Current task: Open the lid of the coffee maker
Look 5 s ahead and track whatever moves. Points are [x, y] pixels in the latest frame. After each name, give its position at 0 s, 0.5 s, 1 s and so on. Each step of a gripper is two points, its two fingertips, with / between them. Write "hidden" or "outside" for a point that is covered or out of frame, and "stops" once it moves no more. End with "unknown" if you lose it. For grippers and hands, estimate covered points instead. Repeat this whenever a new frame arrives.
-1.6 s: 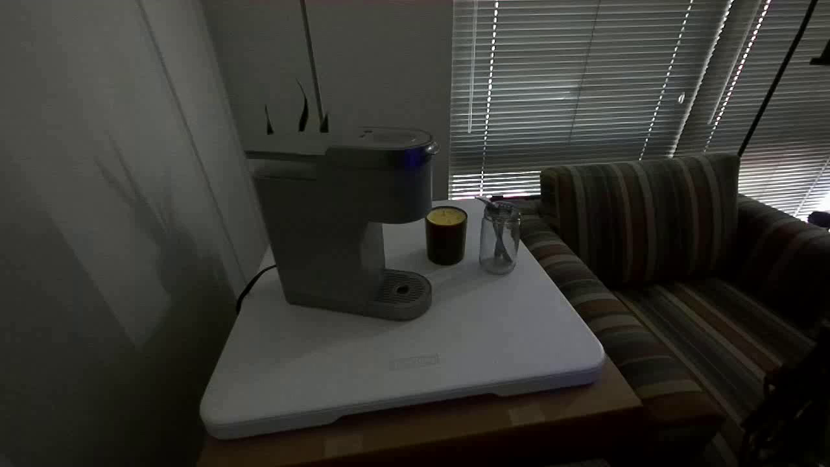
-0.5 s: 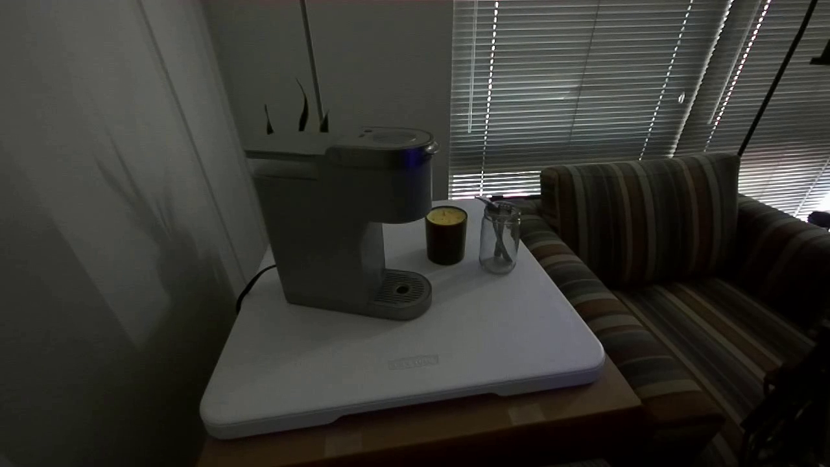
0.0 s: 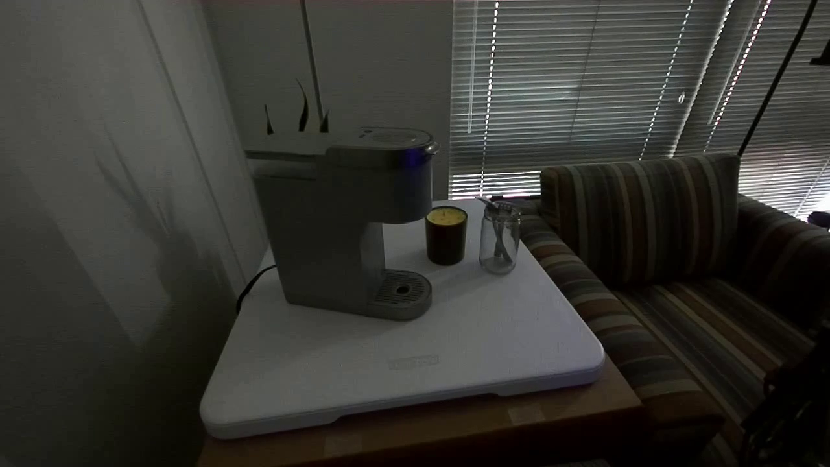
gripper: outside outside outside outside outside outside outside [790, 16]/[772, 17] [751, 24]/[719, 27] [678, 63]/[632, 52] [684, 76]/[618, 69]

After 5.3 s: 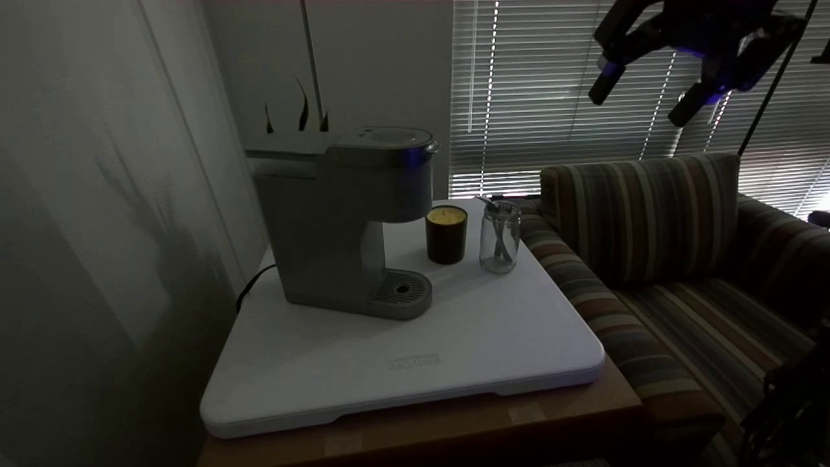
gripper: [667, 120]/[596, 101] [663, 110]/[593, 94] [606, 102]/[541, 57] [557, 105]/[501, 42] [552, 135]/[497, 78] [553, 147]/[497, 97] [559, 165]/[518, 134] [523, 146]/[509, 136] [478, 143]/[477, 142] [467, 155]/[466, 155] [456, 159]/[455, 159]

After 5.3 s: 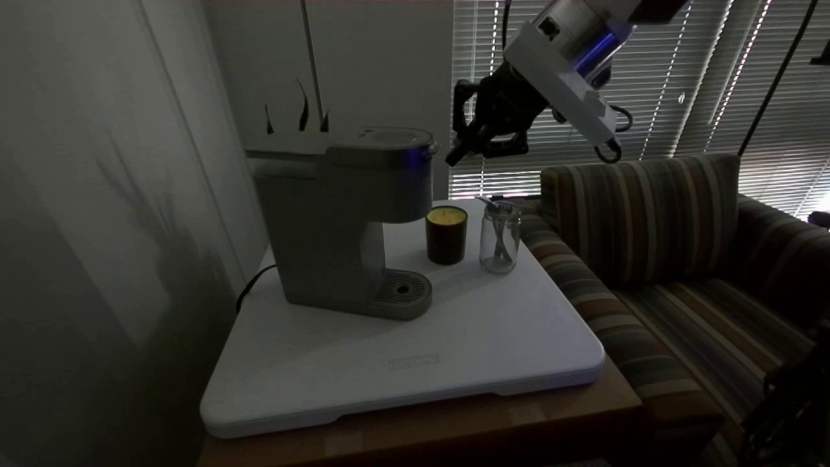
gray coffee maker lid: [380, 147] [380, 146] [379, 145] [378, 144] [376, 141] [376, 134] [375, 133] [374, 132] [372, 129] stops
gripper: [450, 163]/[449, 162] [443, 173]/[442, 172] [441, 162]/[440, 161] [435, 149]/[435, 148] [431, 140]/[431, 140] [429, 137]/[428, 136] [426, 128]/[426, 127] [424, 116]/[424, 115] [419, 111]/[419, 111] [411, 98]/[411, 98] [400, 65]/[400, 65]

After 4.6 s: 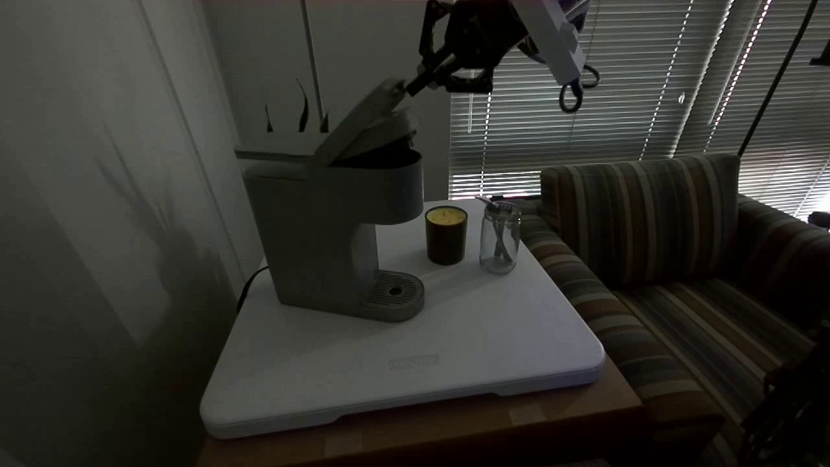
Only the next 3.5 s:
gripper: [409, 93]/[409, 92] [396, 58]/[396, 58] [403, 46]/[403, 45] [444, 61]/[444, 60] [466, 114]/[466, 114] [471, 120]/[466, 117] [496, 114]/[462, 95] [525, 50]/[464, 20]

